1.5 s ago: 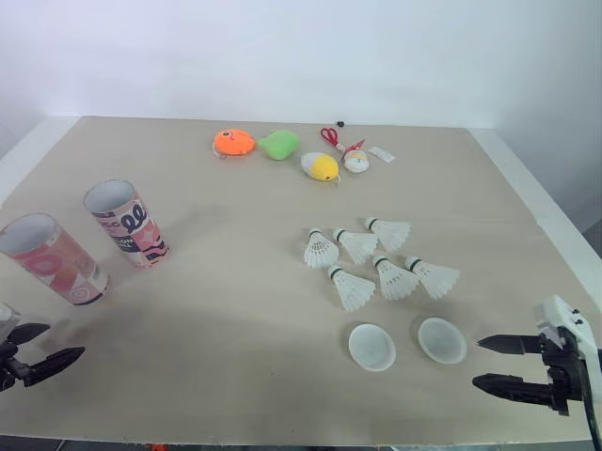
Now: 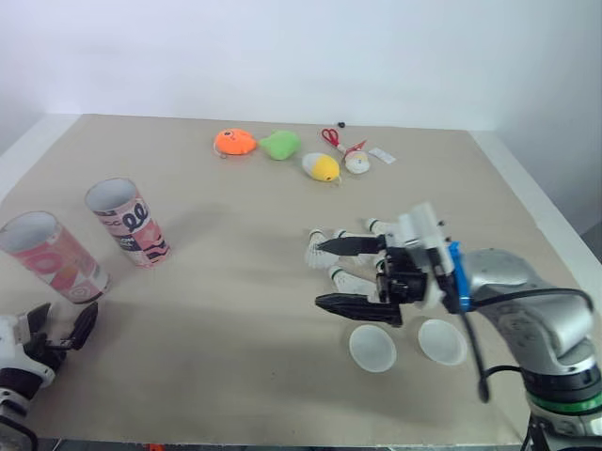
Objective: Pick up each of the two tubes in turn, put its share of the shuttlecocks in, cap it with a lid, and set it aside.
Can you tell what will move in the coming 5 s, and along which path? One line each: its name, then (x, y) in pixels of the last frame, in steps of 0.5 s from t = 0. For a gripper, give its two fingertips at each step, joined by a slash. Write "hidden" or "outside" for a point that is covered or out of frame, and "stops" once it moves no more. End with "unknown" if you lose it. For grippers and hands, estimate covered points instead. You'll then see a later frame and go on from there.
pink tube with ring pattern: (56, 259) (55, 257) (54, 254) (54, 251) (75, 270) (125, 300) (147, 299) (156, 294) (171, 291) (196, 283) (211, 283)
white shuttlecock: (351, 287) (351, 287) (351, 287) (351, 287) (351, 287) (351, 287) (351, 287) (351, 288) (323, 269) (295, 254) (254, 262)
left gripper: (51, 303)/(97, 302) (55, 290)/(101, 289) (58, 278)/(106, 276) (62, 266)/(110, 263) (75, 282)/(114, 293) (108, 302)/(130, 339) (124, 295)/(130, 337) (133, 290)/(138, 331) (147, 289)/(155, 331) (173, 283)/(181, 325) (187, 280)/(196, 321)
right gripper: (315, 246)/(315, 301) (305, 245)/(303, 298) (296, 243)/(291, 295) (286, 241)/(278, 292) (300, 253)/(289, 302) (334, 281)/(314, 324) (350, 297)/(326, 327) (344, 296)/(323, 305) (334, 284)/(327, 286) (314, 267)/(308, 273) (277, 268)/(272, 284)

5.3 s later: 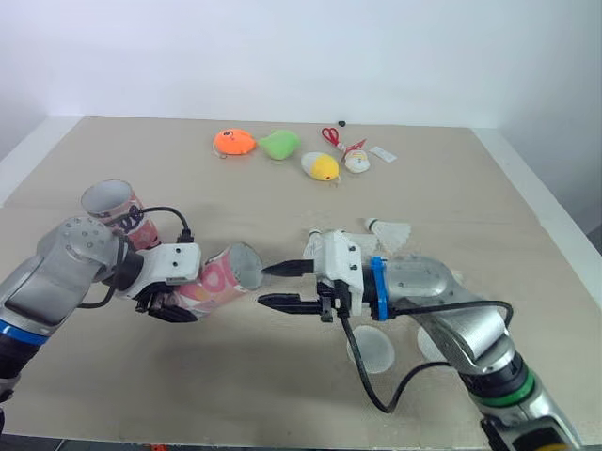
white shuttlecock: (320, 249) (317, 248) (316, 242) (319, 238) (313, 237) (296, 234) (293, 249) (296, 274) (296, 286) (299, 276) (304, 251)
right gripper: (262, 271)/(257, 300) (292, 254)/(269, 283) (305, 250)/(276, 272) (310, 244)/(283, 258) (304, 241)/(289, 247) (292, 242)/(285, 245) (291, 241)/(285, 245) (293, 242)/(290, 249) (299, 245)/(295, 265) (310, 242)/(305, 273) (317, 235)/(313, 253)

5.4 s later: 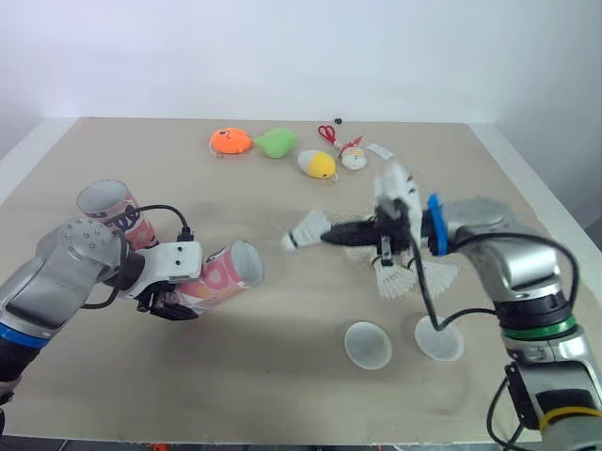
white shuttlecock: (308, 231) (268, 228) (242, 264) hidden hidden hidden hidden hidden hidden hidden hidden
white shuttlecock: (394, 278) (394, 278) hidden (394, 278) (394, 278) (394, 278) (392, 272) (350, 240) (306, 239) (265, 257) hidden
right gripper: (323, 230)/(320, 238) (287, 232)/(282, 241) (266, 256)/(262, 289) (385, 260)/(348, 288) (399, 283)/(359, 298) (391, 276)/(351, 278) (383, 271)/(372, 272) (343, 247)/(336, 250) (307, 234)/(303, 241) (278, 230)/(277, 241) (245, 247)/(245, 257)

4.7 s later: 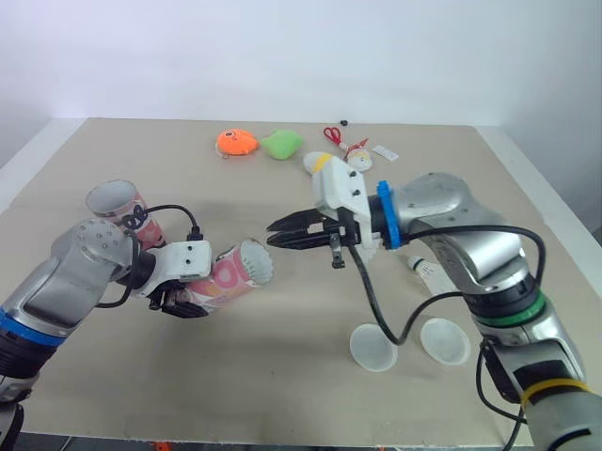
pink tube with ring pattern: (222, 277) (222, 278) (222, 278) (261, 264) (271, 254) (268, 258) (270, 259) (272, 259) stops
white shuttlecock: (249, 264) hidden (247, 266) (277, 252) (273, 237) (266, 242) (269, 243) (271, 243) hidden hidden hidden
round white plastic lid: (372, 347) (372, 347) (372, 347) (372, 347) (372, 347) (374, 343) (334, 276) (296, 224) (271, 230) stops
left gripper: (199, 274)/(209, 315) (199, 275)/(210, 315) (200, 275)/(211, 315) (243, 268)/(254, 305) (269, 264)/(288, 292) (262, 265)/(292, 288) (265, 266)/(293, 289) stops
right gripper: (266, 228)/(266, 241) (230, 260)/(231, 267) (241, 250)/(243, 260) (303, 241)/(302, 250) (366, 272)/(369, 321) (364, 304)/(367, 349) (326, 241)/(326, 266) (289, 194)/(287, 203) (266, 206)/(264, 214) (268, 209)/(267, 217) (269, 213)/(269, 220)

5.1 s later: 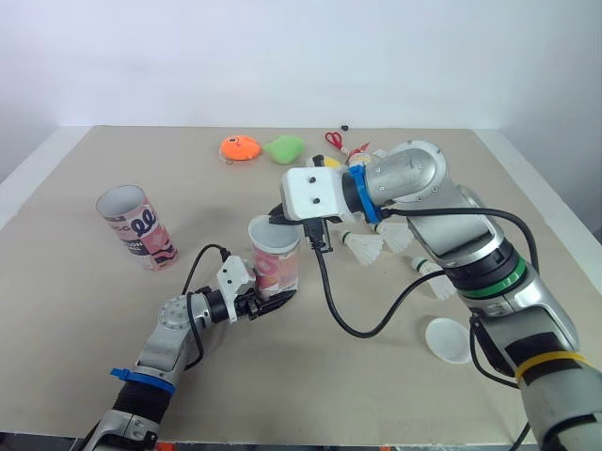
pink tube with ring pattern: (276, 259) (278, 259) (280, 261) (280, 262) (280, 262) (280, 262) (281, 262) (282, 263) (284, 264) (288, 266) (263, 272)
round white plastic lid: (275, 234) (277, 234) (280, 236) (281, 237) (281, 237) (281, 237) (282, 237) (283, 237) (285, 240) (292, 243) (260, 252)
left gripper: (269, 267)/(297, 290) (270, 268)/(299, 291) (271, 269)/(299, 292) (272, 270)/(299, 293) (272, 270)/(299, 294) (272, 270)/(300, 294) (273, 270)/(301, 293) (274, 270)/(302, 295) (275, 272)/(303, 297) (279, 269)/(306, 302) (260, 278)/(277, 319)
right gripper: (269, 213)/(269, 221) (271, 215)/(272, 221) (272, 219)/(274, 225) (272, 220)/(274, 227) (271, 217)/(273, 227) (263, 191)/(272, 231) (262, 196)/(268, 227) (274, 235)/(276, 242) (277, 241)/(278, 248) (306, 200)/(305, 234) (313, 249)/(298, 288)

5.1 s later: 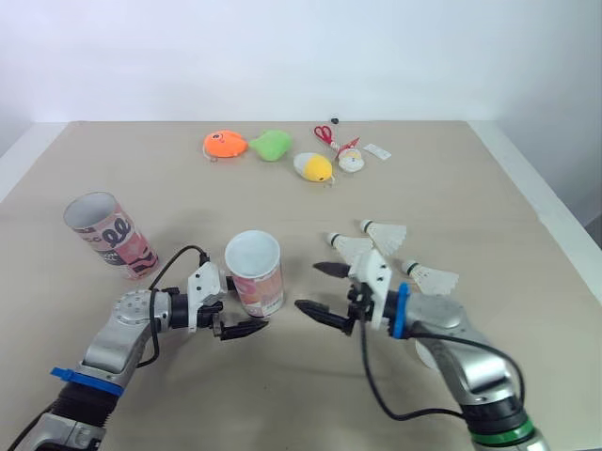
pink tube with ring pattern: (256, 273) (263, 272) (265, 271) (289, 251) (388, 241) (528, 247) (554, 252) (551, 256) (549, 260) stops
round white plastic lid: (252, 254) (263, 249) (263, 249) (291, 227) (405, 214) (564, 221) (593, 227) (590, 233) (586, 239) stops
left gripper: (255, 281)/(269, 322) (232, 286)/(243, 326) (257, 281)/(266, 323) (251, 252)/(264, 292) (295, 232)/(309, 275) (375, 231)/(389, 280) (351, 233)/(369, 276) (300, 236)/(324, 270) (249, 238)/(279, 263) (202, 240)/(237, 255) (156, 242)/(195, 246)
right gripper: (312, 265)/(294, 303) (288, 277)/(272, 318) (276, 276)/(263, 313) (296, 262)/(275, 293) (388, 256)/(357, 275) (515, 264)/(477, 267) (488, 258)/(453, 269) (421, 248)/(392, 274) (355, 239)/(332, 279) (317, 235)/(298, 279) (287, 233)/(272, 279)

